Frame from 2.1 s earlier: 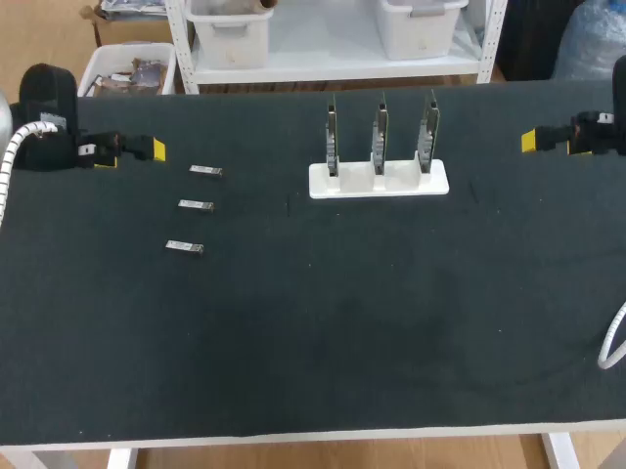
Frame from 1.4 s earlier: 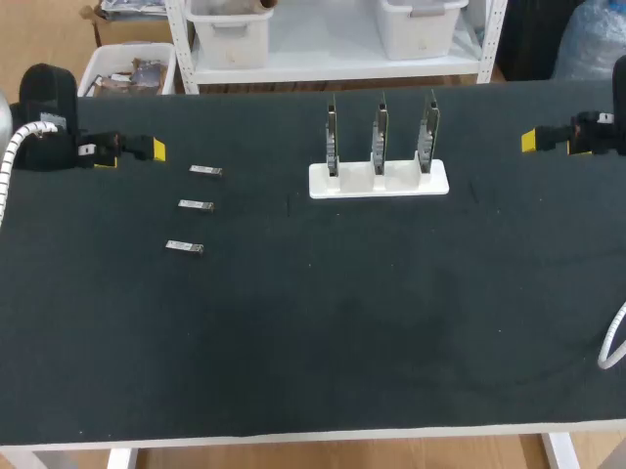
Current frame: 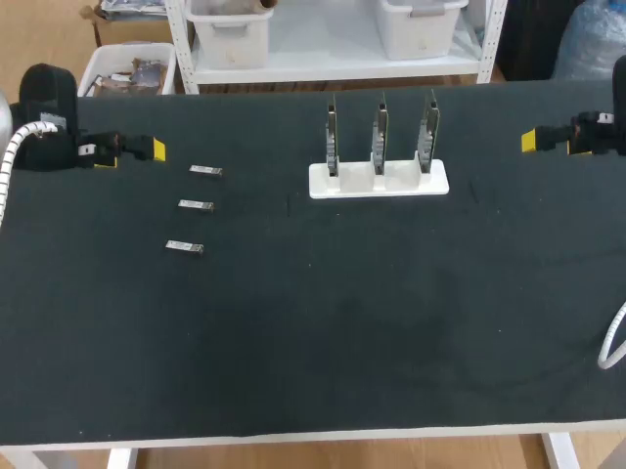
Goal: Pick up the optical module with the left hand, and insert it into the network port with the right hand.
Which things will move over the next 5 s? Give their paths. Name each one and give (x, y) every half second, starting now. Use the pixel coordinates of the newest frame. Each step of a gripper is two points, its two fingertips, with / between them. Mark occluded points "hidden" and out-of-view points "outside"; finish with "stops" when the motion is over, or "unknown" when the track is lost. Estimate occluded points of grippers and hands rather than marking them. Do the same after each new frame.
robot's left gripper: (115, 161)/(160, 155) (117, 144)/(156, 157) (126, 112)/(151, 149) (157, 93)/(164, 144) (161, 96)/(165, 150) (170, 85)/(154, 136) (186, 98)/(160, 139) (205, 121)/(179, 158) (206, 135)/(186, 173) (203, 142)/(191, 181) (206, 142)/(196, 180)

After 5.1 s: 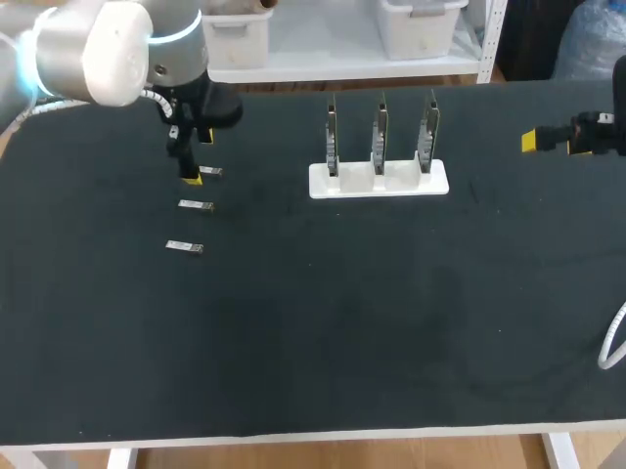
robot's left gripper: (207, 143)/(196, 180) (204, 142)/(194, 178) (202, 145)/(194, 182) (204, 149)/(195, 187) (203, 152)/(194, 189) (203, 154)/(194, 191) (204, 155)/(195, 191) (203, 156)/(194, 191) (202, 156)/(193, 190) (200, 161)/(195, 182) (197, 170)/(196, 175)

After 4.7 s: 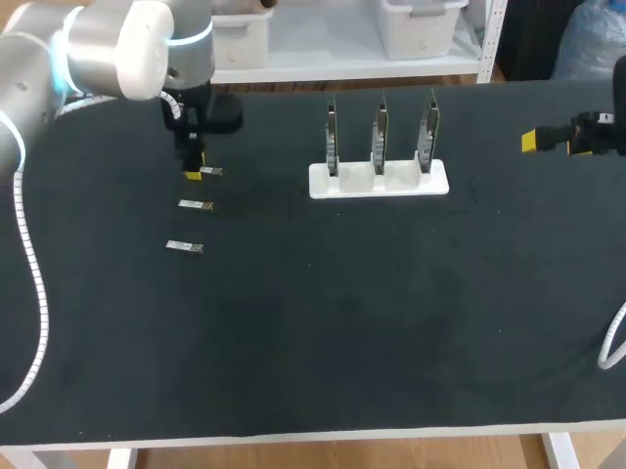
small silver optical module: (206, 170) (208, 159) (213, 111) (217, 57) (224, 31) (223, 30) (238, 32) (274, 37) (300, 54) (316, 64) (325, 65)
robot's left gripper: (199, 166)/(196, 177) (198, 166)/(197, 171) (202, 114)/(203, 118) (208, 62)/(209, 66) (222, 45)/(222, 48) (216, 46)/(217, 51) (253, 50)/(253, 55) (277, 53)/(277, 57) (300, 73)/(301, 77) (316, 79)/(316, 83) (328, 80)/(328, 84)

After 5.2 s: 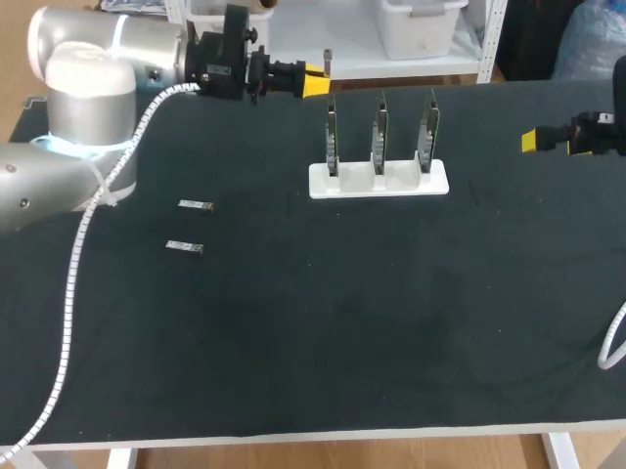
robot's right gripper: (526, 146)/(569, 149) (526, 146)/(569, 149) (526, 146)/(569, 149) (526, 146)/(569, 149) (526, 146)/(569, 149) (525, 144)/(567, 146) (504, 92)/(538, 79) (477, 72)/(498, 65) (462, 67)/(474, 53) (440, 63)/(442, 50) (418, 67)/(417, 51)

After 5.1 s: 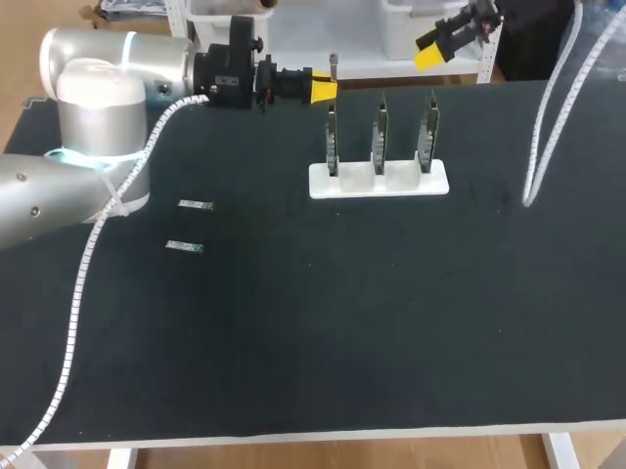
robot's right gripper: (416, 64)/(418, 48) (413, 67)/(414, 49) (406, 70)/(394, 44) (389, 65)/(375, 41) (371, 69)/(357, 45) (364, 67)/(352, 41) (352, 70)/(343, 43) (340, 74)/(332, 47) (337, 76)/(329, 48) stops

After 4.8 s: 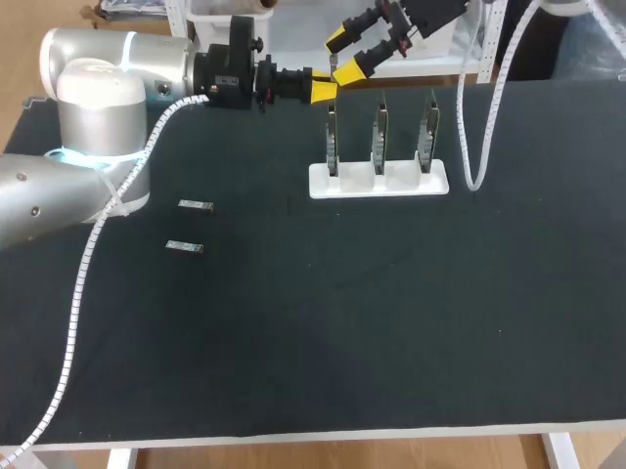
robot's left gripper: (335, 85)/(335, 89) (335, 85)/(335, 89) (335, 85)/(335, 89) (335, 85)/(336, 89) (335, 83)/(335, 91) (333, 75)/(334, 105) (319, 72)/(323, 107) (298, 88)/(303, 122) (297, 96)/(304, 130) (294, 98)/(301, 131) (299, 98)/(306, 130)
robot's right gripper: (336, 77)/(329, 50) (336, 77)/(328, 50) (335, 78)/(326, 51) (333, 71)/(329, 59) (331, 66)/(329, 61) (333, 64)/(332, 59) stops

